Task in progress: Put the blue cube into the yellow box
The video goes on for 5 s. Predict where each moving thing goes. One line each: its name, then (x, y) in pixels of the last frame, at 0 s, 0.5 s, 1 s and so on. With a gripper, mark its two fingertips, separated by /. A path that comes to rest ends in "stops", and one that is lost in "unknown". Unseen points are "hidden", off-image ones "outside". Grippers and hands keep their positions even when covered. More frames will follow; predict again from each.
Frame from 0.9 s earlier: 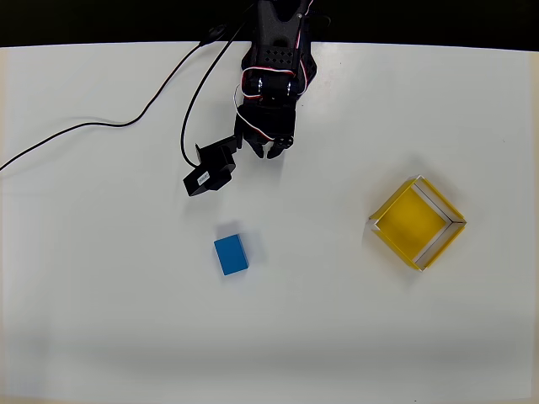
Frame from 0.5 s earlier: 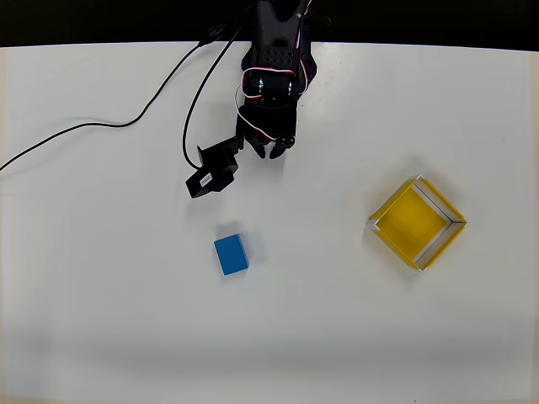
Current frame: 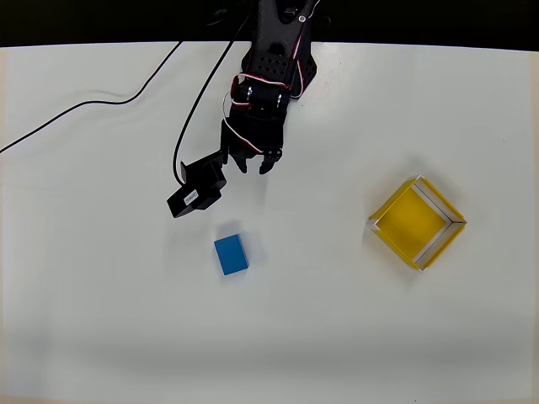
blue cube: (232, 254) (232, 254) (232, 254) (232, 256) (232, 259) (232, 261) (297, 255) (362, 248) (420, 237) (425, 224) (419, 224)
gripper: (246, 173)/(255, 174) (195, 219)/(233, 225) (199, 251)/(243, 253) (207, 259)/(250, 258) (212, 259)/(249, 259) (220, 268)/(241, 269) (238, 289)/(261, 288) (338, 304)/(362, 295) (418, 257)/(438, 242) (427, 239)/(447, 226) (415, 239)/(435, 228)

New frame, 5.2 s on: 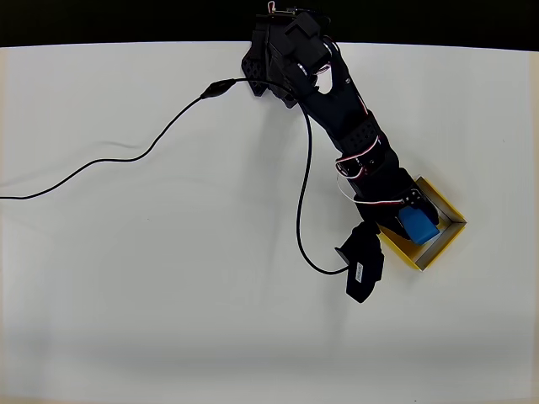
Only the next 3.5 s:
blue cube: (418, 224) (423, 225) (429, 226) stops
gripper: (413, 238)/(433, 228) (414, 240)/(441, 224) (425, 258)/(448, 240) (364, 276)/(376, 271) (266, 247)/(274, 247) (255, 212)/(260, 213) (263, 167)/(264, 167) (266, 156)/(266, 156)

